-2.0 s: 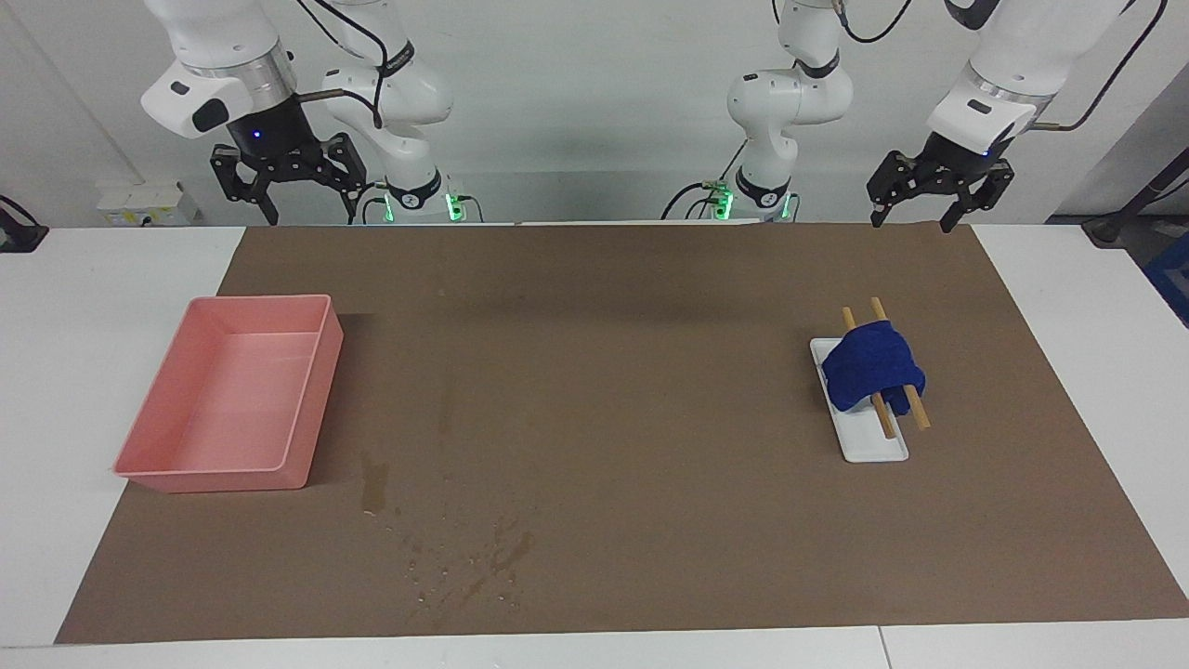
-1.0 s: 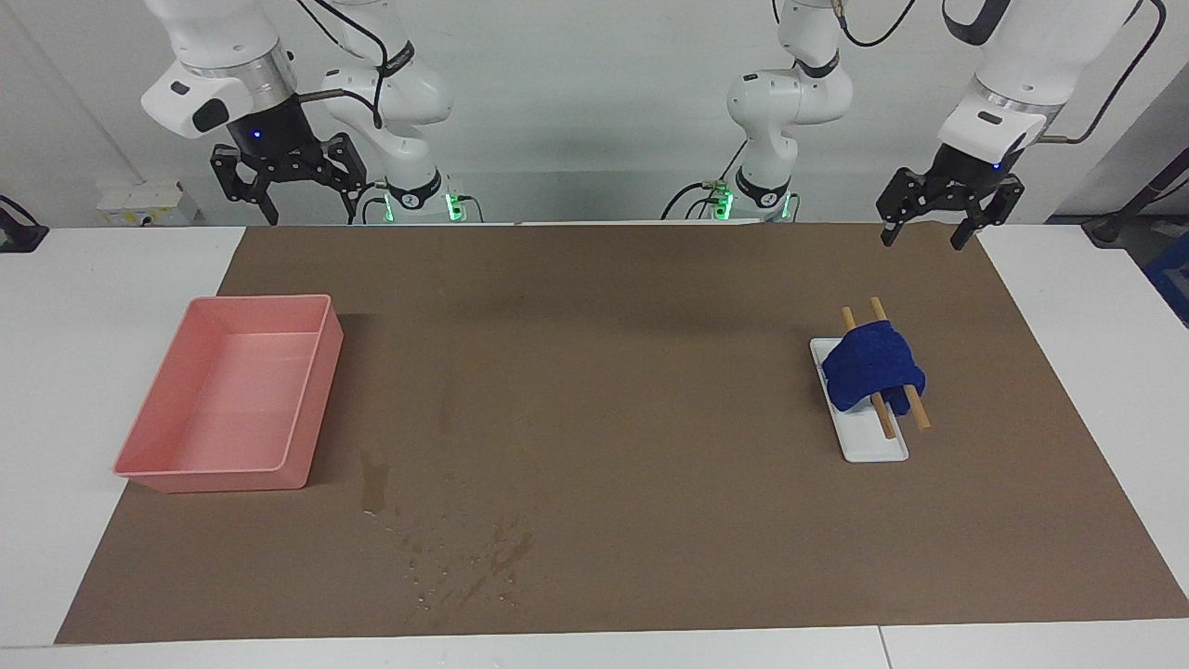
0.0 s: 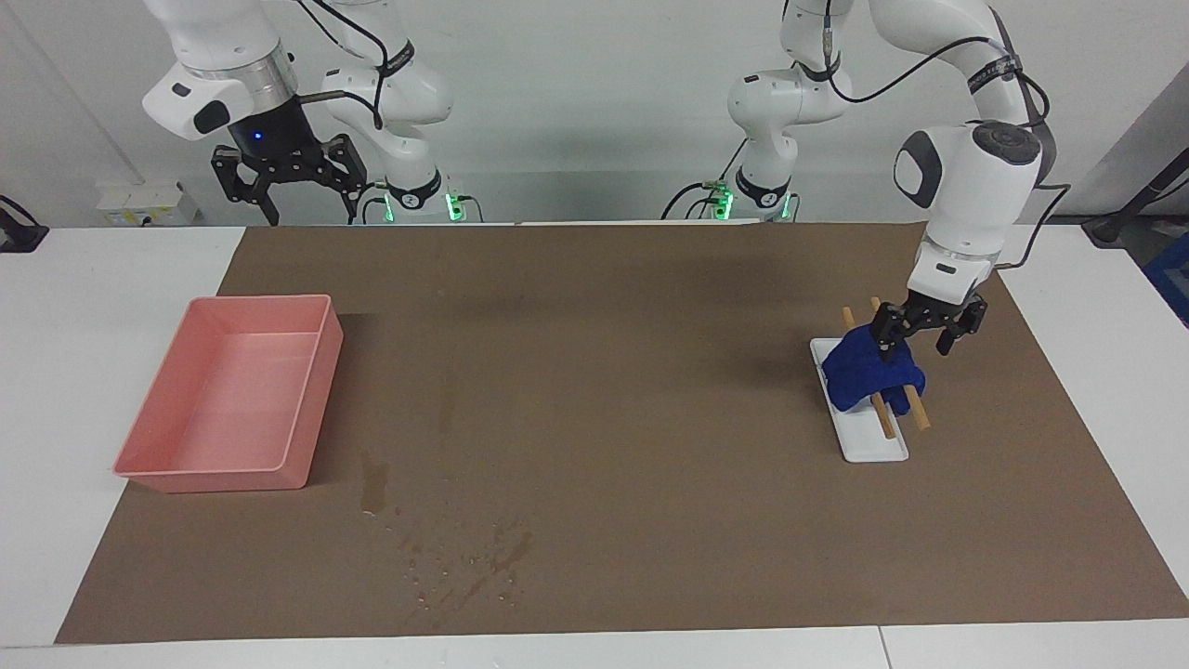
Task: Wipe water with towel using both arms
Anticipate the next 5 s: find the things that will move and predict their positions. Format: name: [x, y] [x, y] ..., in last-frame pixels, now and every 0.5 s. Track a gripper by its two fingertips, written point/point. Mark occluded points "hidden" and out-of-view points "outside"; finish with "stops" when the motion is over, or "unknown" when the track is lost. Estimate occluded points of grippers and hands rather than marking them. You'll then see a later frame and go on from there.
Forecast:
blue towel: [871, 366] [871, 366] [873, 368] [875, 370] [876, 369] [872, 361] [804, 330] [658, 290] [587, 281] [568, 275] [534, 263]
robot's left gripper: [889, 358]/[943, 351] [882, 367]/[926, 360] [888, 369]/[919, 364] [902, 368]/[914, 366] [907, 367]/[913, 366] [899, 356]/[904, 355] [809, 316]/[811, 314] [688, 284]/[688, 280] [616, 271]/[614, 267] [590, 261]/[588, 257] [541, 235]/[540, 231]
robot's right gripper: [279, 220]/[351, 212] [279, 220]/[351, 212] [279, 220]/[351, 212] [279, 220]/[351, 212] [279, 220]/[352, 212] [279, 219]/[352, 212] [280, 219]/[352, 212] [324, 219]/[386, 214] [403, 217]/[440, 221] [457, 215]/[473, 233] [496, 232]/[507, 254]

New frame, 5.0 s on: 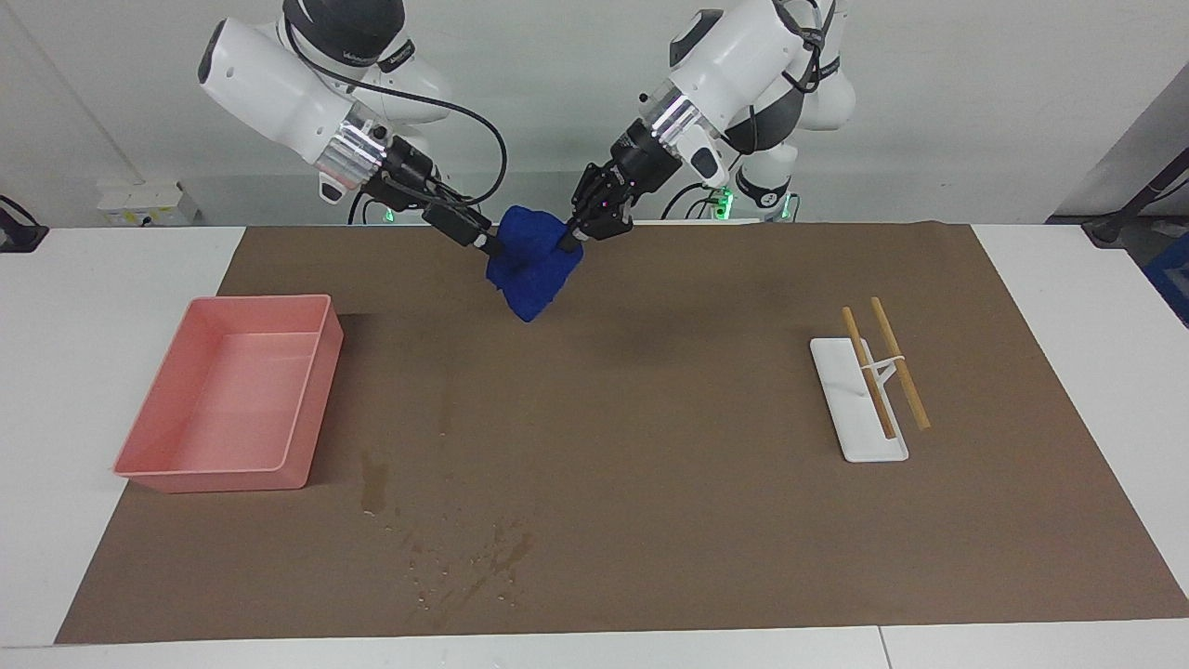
blue towel: [531, 262] [502, 244] [502, 246] [502, 247] [449, 267] [421, 305] [433, 334] [447, 363] [449, 373] [449, 390] [432, 410]
robot's left gripper: [539, 233]/[537, 229] [517, 218]/[516, 214] [512, 216]/[510, 212] [527, 232]/[523, 219] [633, 293]/[628, 269] [768, 333]/[785, 316] [829, 306]/[885, 300] [868, 264]/[929, 265] [878, 247]/[940, 249] [874, 239]/[937, 243] [868, 237]/[932, 241]
robot's right gripper: [496, 232]/[507, 254] [501, 239]/[510, 254] [507, 247]/[510, 250] [500, 250]/[504, 251] [455, 258]/[463, 257] [423, 292]/[432, 290] [436, 332]/[444, 330] [454, 360]/[462, 360] [458, 382]/[466, 381] [456, 419]/[464, 417] [412, 458]/[421, 455]

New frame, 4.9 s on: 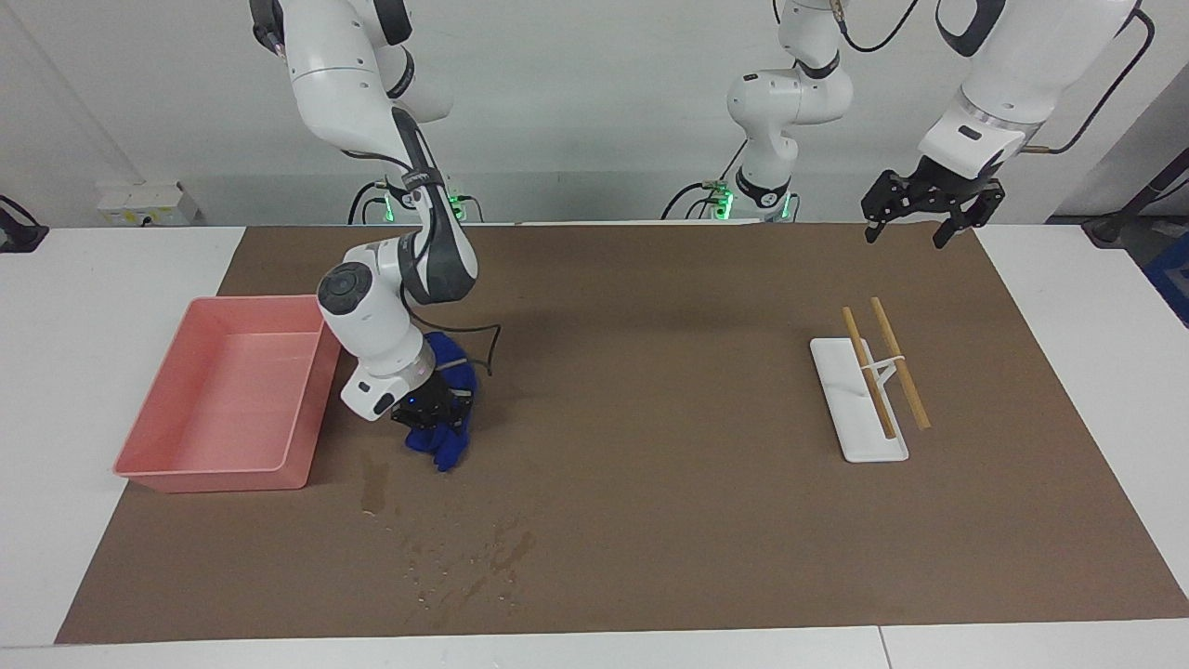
blue towel: [442, 403] [398, 435] [403, 431] [427, 414] [436, 392] [439, 366] [400, 301] [294, 266] [237, 319] [252, 358] [275, 385]
robot's right gripper: [423, 452]/[432, 450] [382, 468]/[391, 465] [404, 462]/[412, 460] [436, 435]/[444, 434] [451, 409]/[458, 408] [455, 349]/[463, 349] [405, 284]/[413, 284] [293, 247]/[303, 246] [221, 300]/[233, 297] [220, 329]/[242, 323] [179, 325]/[252, 309]

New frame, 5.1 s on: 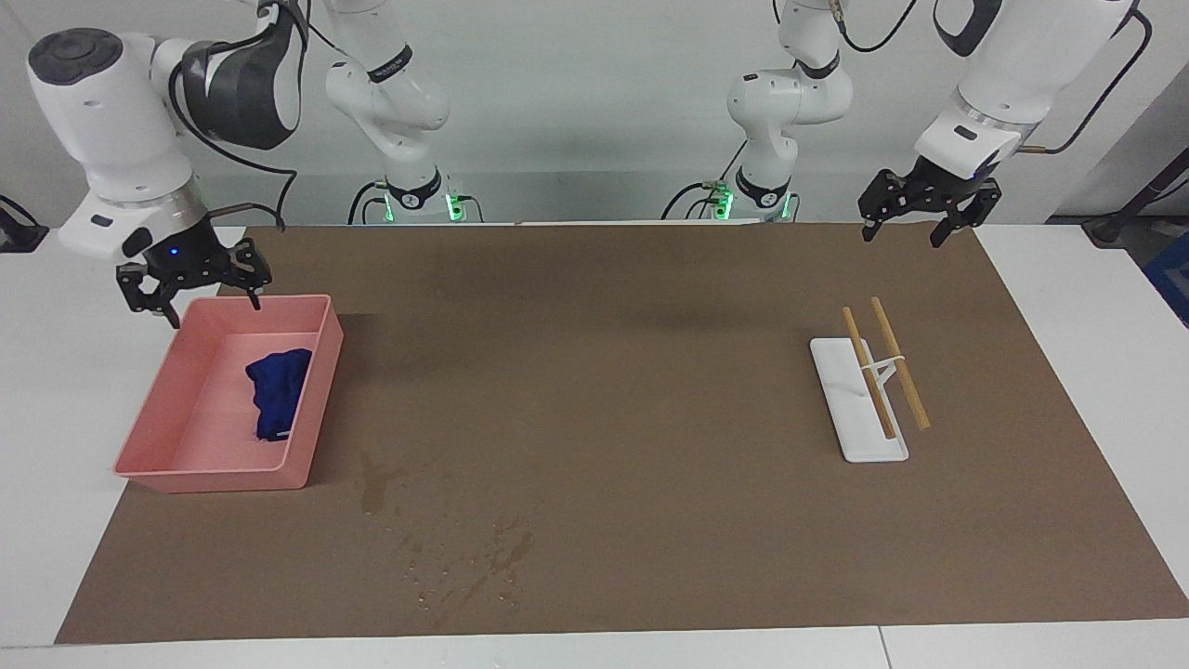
robot's right gripper: [185, 315]/[260, 299] [207, 258]/[284, 243] [231, 254]/[307, 235] [232, 252]/[307, 233] [243, 247]/[318, 230] [283, 240]/[355, 228] [302, 236]/[372, 226] [290, 247]/[360, 241] [272, 249]/[342, 245] stops

